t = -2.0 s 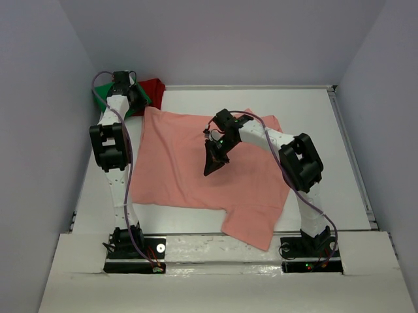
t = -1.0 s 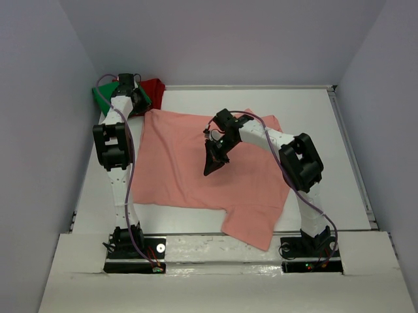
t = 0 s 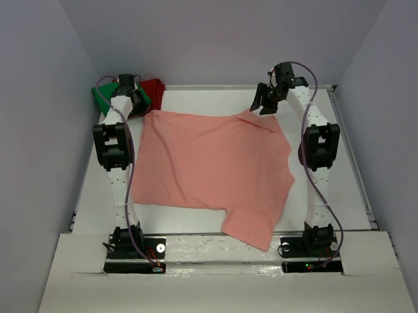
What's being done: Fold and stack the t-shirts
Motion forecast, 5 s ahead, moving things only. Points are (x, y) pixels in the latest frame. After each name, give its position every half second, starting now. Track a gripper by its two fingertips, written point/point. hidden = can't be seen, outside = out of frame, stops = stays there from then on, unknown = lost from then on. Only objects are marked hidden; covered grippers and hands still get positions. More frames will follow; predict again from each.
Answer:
robot's left gripper: (148, 112)/(148, 112) (147, 110)/(147, 110) (147, 110)/(147, 110) (147, 110)/(147, 110) (147, 109)/(147, 109) (147, 110)/(147, 110) (145, 109)/(145, 109) (144, 114)/(144, 114) (138, 119)/(138, 119) (135, 122)/(135, 122) (134, 126)/(134, 126)
robot's right gripper: (251, 110)/(260, 113) (269, 125)/(278, 129) (273, 128)/(279, 131) (272, 126)/(277, 129) (272, 126)/(272, 126) (273, 104)/(273, 104) (272, 110)/(272, 110) (273, 117)/(273, 117) (277, 120)/(277, 120) (281, 132)/(281, 132) (282, 139)/(282, 139)

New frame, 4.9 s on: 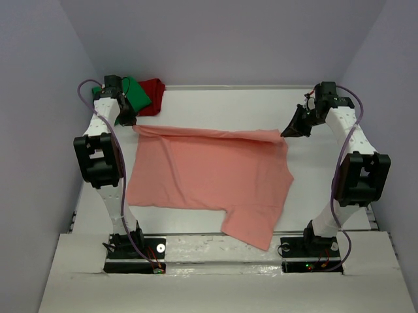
robot's left gripper: (134, 124)/(134, 124) (136, 139)/(136, 139) (137, 146)/(137, 146) (132, 150)/(137, 147) (124, 131)/(130, 128) (135, 131)/(140, 127) (139, 131)/(144, 128) (143, 135)/(148, 132) (146, 136)/(146, 136) (145, 136)/(145, 136) (141, 138)/(141, 138)
robot's right gripper: (282, 135)/(282, 135) (282, 149)/(282, 149) (281, 161)/(282, 162) (280, 160)/(290, 166) (277, 140)/(285, 145) (274, 132)/(282, 138) (274, 134)/(279, 137) (276, 137)/(276, 137) (276, 137)/(276, 137) (276, 135)/(276, 135) (274, 124)/(274, 124)

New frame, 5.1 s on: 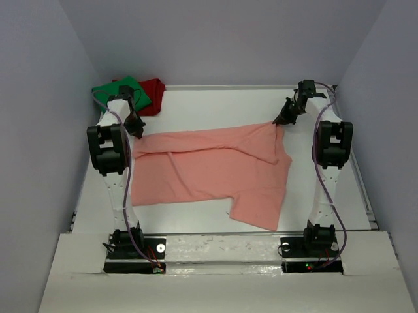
robot's left gripper: (140, 138)/(140, 138) (137, 137)/(137, 137) (140, 134)/(140, 134) (141, 134)/(143, 133) (141, 135)/(143, 134) (141, 135)/(143, 134) (141, 135)/(143, 134) (142, 135)/(144, 134) (143, 135)/(144, 134) (143, 134)/(145, 134) (190, 128)/(193, 127)
robot's right gripper: (274, 123)/(274, 123) (271, 118)/(275, 120) (274, 101)/(278, 104) (244, 125)/(250, 128) (239, 133)/(244, 137) (237, 139)/(237, 139) (238, 143)/(238, 143) (239, 150)/(239, 151) (237, 152)/(241, 156) (240, 139)/(246, 140) (244, 136)/(250, 136)

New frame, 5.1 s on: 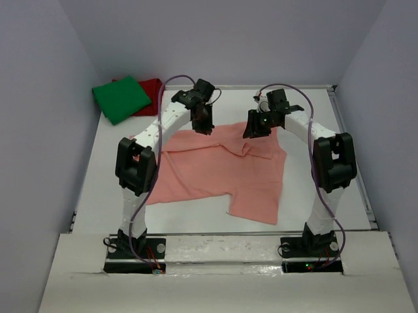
robot's left gripper: (207, 133)/(209, 133) (218, 144)/(220, 144) (222, 136)/(224, 136) (219, 140)/(222, 140) (218, 140)/(220, 140) (217, 140)/(219, 140) (216, 140)/(219, 140) (216, 140)/(218, 140) (202, 134)/(204, 133) (167, 125)/(171, 124) (150, 146)/(153, 144)
robot's right gripper: (243, 137)/(249, 137) (244, 143)/(250, 143) (237, 151)/(244, 152) (235, 150)/(241, 150) (237, 146)/(237, 146) (236, 148)/(236, 148) (225, 161)/(234, 165) (232, 149)/(244, 153) (253, 124)/(253, 124) (248, 125)/(248, 125) (250, 126)/(250, 126)

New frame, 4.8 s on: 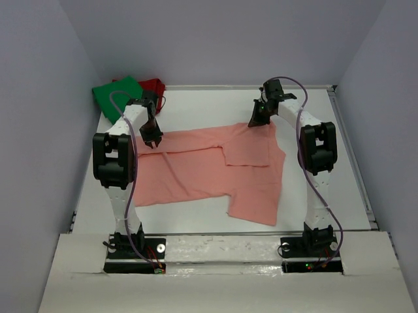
pink t-shirt: (210, 168) (210, 168) (211, 168) (216, 165) (221, 159) (231, 155) (231, 155) (230, 154) (230, 154) (230, 153) (229, 148)
robot's left gripper: (153, 147)/(156, 146) (137, 143)/(140, 142) (130, 142)/(133, 141) (134, 137)/(137, 136) (142, 135)/(145, 134) (146, 134)/(149, 133) (146, 124)/(149, 122) (156, 126)/(159, 124) (163, 132)/(166, 130) (163, 132)/(166, 131) (162, 128)/(165, 127)
robot's right gripper: (249, 126)/(249, 126) (251, 129)/(251, 129) (256, 129)/(256, 129) (262, 127)/(262, 127) (265, 121)/(265, 121) (276, 119)/(276, 119) (275, 119)/(275, 119) (275, 119)/(275, 119) (275, 119)/(275, 119) (275, 119)/(275, 119) (272, 113)/(272, 113)

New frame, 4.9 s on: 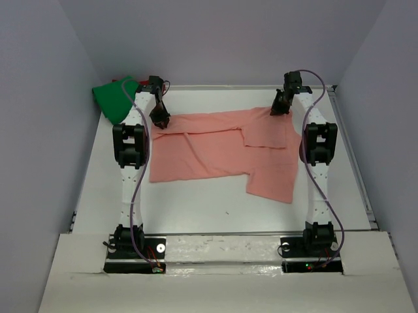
robot's left gripper: (162, 128)/(166, 127) (159, 124)/(162, 122) (132, 74)/(138, 70) (146, 167)/(151, 164) (149, 185)/(155, 181) (151, 181)/(161, 172) (145, 180)/(155, 169) (141, 179)/(151, 168) stops
robot's right gripper: (272, 114)/(272, 114) (273, 113)/(273, 113) (280, 81)/(289, 85) (286, 150)/(296, 156) (280, 191)/(290, 199) (277, 192)/(287, 202) (282, 194)/(291, 204) (286, 199)/(287, 200) (284, 193)/(289, 198) (288, 193)/(289, 195) (288, 192)/(288, 192)

